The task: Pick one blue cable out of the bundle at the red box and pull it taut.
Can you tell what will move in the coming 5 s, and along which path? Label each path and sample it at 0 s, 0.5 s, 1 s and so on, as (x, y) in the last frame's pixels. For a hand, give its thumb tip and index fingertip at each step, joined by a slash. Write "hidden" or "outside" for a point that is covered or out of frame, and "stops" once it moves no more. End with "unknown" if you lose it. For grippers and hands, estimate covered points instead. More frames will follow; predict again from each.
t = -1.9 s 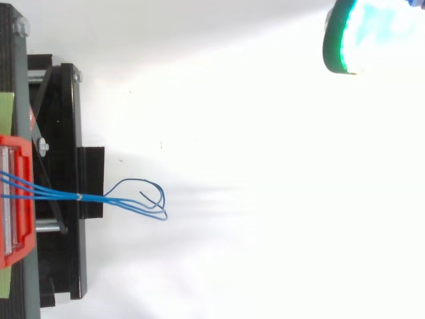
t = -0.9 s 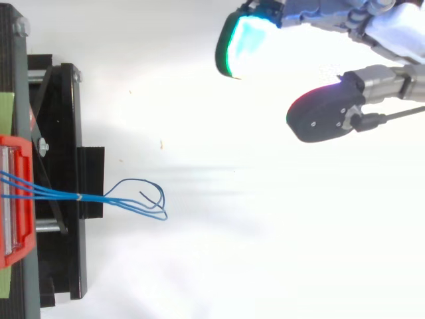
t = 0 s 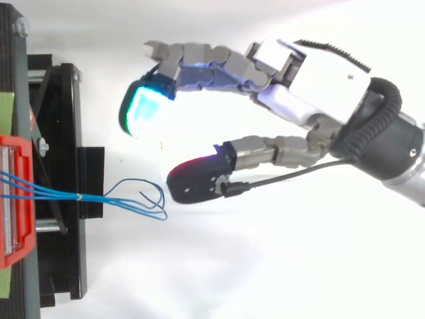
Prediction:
blue cable bundle: (90, 198) (90, 198) (90, 198) (90, 198) (90, 198) (90, 200) (89, 201) (89, 204) (90, 210) (91, 215) (86, 223)
robot hand: (169, 170)/(138, 134) (146, 226)/(118, 183) (132, 216)/(108, 182) (112, 219)/(88, 180) (84, 225)/(63, 189) (81, 218)/(68, 198) (80, 213)/(71, 202) (76, 215)/(67, 206) (74, 220)/(66, 211) (76, 226)/(70, 214) (82, 242)/(76, 219)

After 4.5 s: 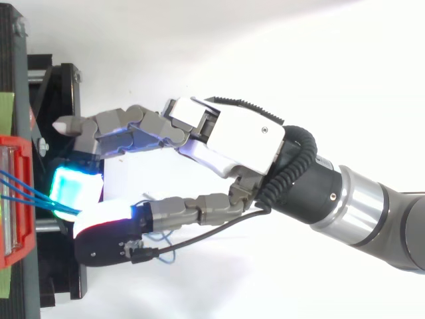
blue cable bundle: (91, 215) (86, 224) (83, 221) (84, 206) (84, 201) (84, 201) (84, 201) (84, 201) (85, 199) (87, 203) (90, 211)
robot hand: (76, 227)/(70, 215) (82, 243)/(77, 219) (91, 241)/(83, 209) (101, 223)/(88, 190) (101, 228)/(89, 192) (98, 236)/(86, 198) (96, 234)/(87, 202) (95, 226)/(88, 200) (93, 219)/(88, 200) (90, 221)/(86, 205) (87, 229)/(81, 214)

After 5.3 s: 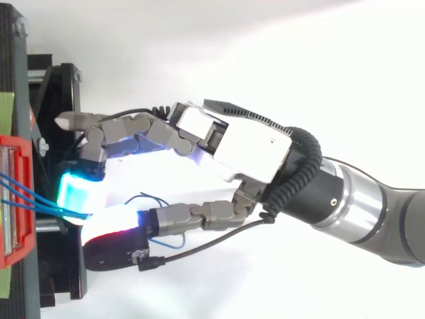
blue cable bundle: (91, 216) (92, 218) (93, 220) (94, 222) (92, 225) (86, 227) (82, 225) stops
robot hand: (85, 235)/(78, 219) (92, 236)/(85, 221) (99, 238)/(92, 223) (105, 241)/(97, 225) (108, 248)/(99, 225) (113, 260)/(96, 224) (111, 264)/(89, 218) (106, 248)/(87, 206) (107, 251)/(89, 210) (106, 265)/(89, 223) (105, 268)/(90, 228)

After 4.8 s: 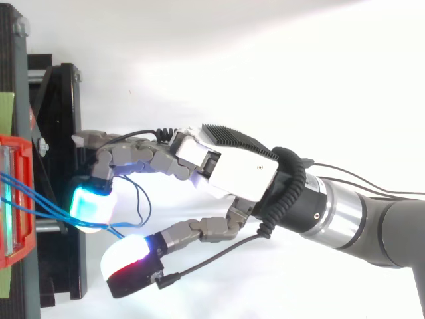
robot hand: (105, 268)/(90, 227) (104, 269)/(90, 230) (102, 265)/(88, 233) (100, 261)/(86, 236) (99, 255)/(95, 238) (98, 251)/(101, 238) (99, 249)/(89, 231) (99, 244)/(74, 219) (98, 244)/(80, 217) (98, 242)/(85, 224) (97, 241)/(91, 231)

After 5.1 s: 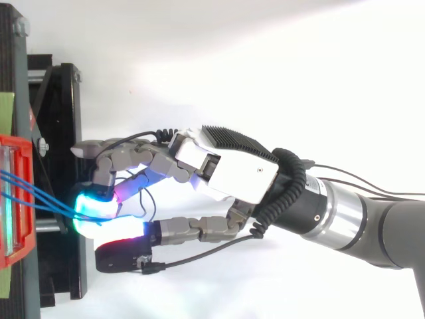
blue cable bundle: (87, 217) (92, 218) (96, 217) (96, 215) (95, 213) (95, 211) (94, 211) (95, 213) (95, 218) (97, 220) (98, 221)
robot hand: (97, 241)/(92, 233) (104, 251)/(95, 234) (109, 259)/(98, 235) (108, 257)/(98, 231) (106, 246)/(98, 228) (103, 229)/(98, 226) (103, 225)/(98, 225) (102, 226)/(99, 226) (105, 235)/(97, 232) (115, 243)/(105, 234) (124, 250)/(110, 234)

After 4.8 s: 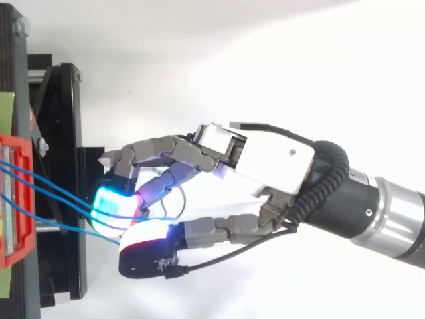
blue cable bundle: (97, 221) (99, 222) (98, 222) (98, 222) (98, 222) (99, 222) (99, 223) (100, 225) (103, 229) (105, 232) (106, 234)
robot hand: (122, 243)/(110, 233) (126, 261)/(112, 234) (121, 259)/(110, 235) (122, 256)/(109, 236) (125, 265)/(109, 236) (122, 261)/(110, 237) (121, 253)/(113, 238) (122, 256)/(115, 241) (121, 262)/(116, 246) (120, 268)/(118, 251) (124, 278)/(119, 253)

